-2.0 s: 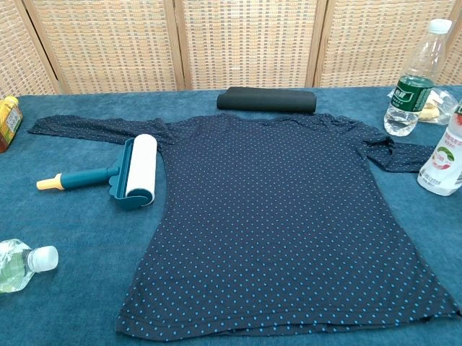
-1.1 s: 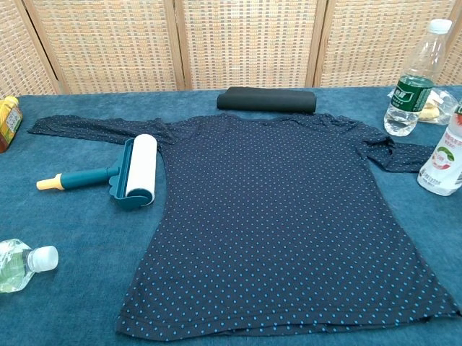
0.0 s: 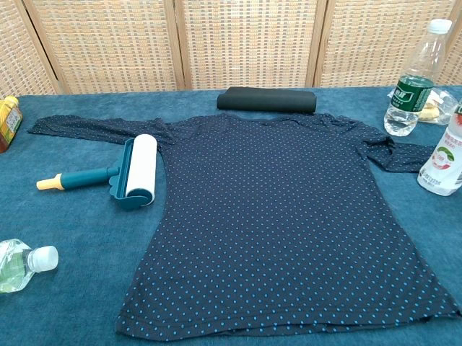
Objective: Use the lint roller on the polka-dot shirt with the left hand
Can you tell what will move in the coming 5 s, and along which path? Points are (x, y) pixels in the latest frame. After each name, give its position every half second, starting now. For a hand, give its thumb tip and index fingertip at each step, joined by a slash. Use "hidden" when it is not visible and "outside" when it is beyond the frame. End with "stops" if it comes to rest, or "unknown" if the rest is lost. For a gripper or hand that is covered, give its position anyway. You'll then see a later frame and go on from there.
teal lint roller: (120, 174) (120, 174) (120, 174) (120, 174) (120, 174) (120, 174) (120, 174) (120, 175) (121, 163) (129, 151) (143, 155)
left robot hand: outside outside outside (12, 169)/(14, 151) (30, 171)/(34, 153) (49, 177)/(54, 160) (69, 186)/(73, 169) (76, 190)/(78, 173) (74, 177)/(75, 160) (78, 159)/(81, 143) (90, 156)/(96, 140)

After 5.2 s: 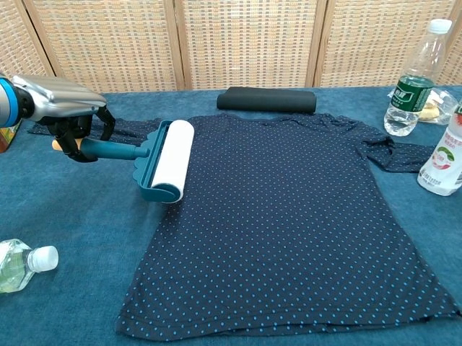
teal lint roller: (149, 159) (151, 177) (169, 186) (201, 191) (245, 200) (214, 193) (175, 187) (188, 187) (226, 193) (209, 183) (161, 164)
left robot hand: (96, 159)/(102, 143) (98, 171)/(105, 154) (117, 175)/(123, 159) (149, 179)/(155, 163) (191, 189)/(199, 170) (162, 179)/(169, 162) (122, 175)/(130, 158) (137, 177)/(144, 159) (174, 182)/(181, 164) (156, 174)/(162, 157) (108, 160)/(114, 143)

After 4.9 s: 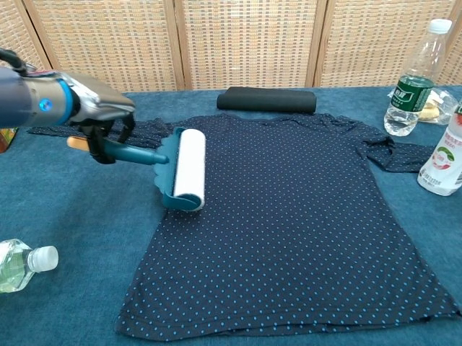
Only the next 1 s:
teal lint roller: (166, 166) (142, 159) (136, 179)
left robot hand: (113, 161)/(119, 143) (88, 156)/(94, 139) (61, 164)/(102, 113)

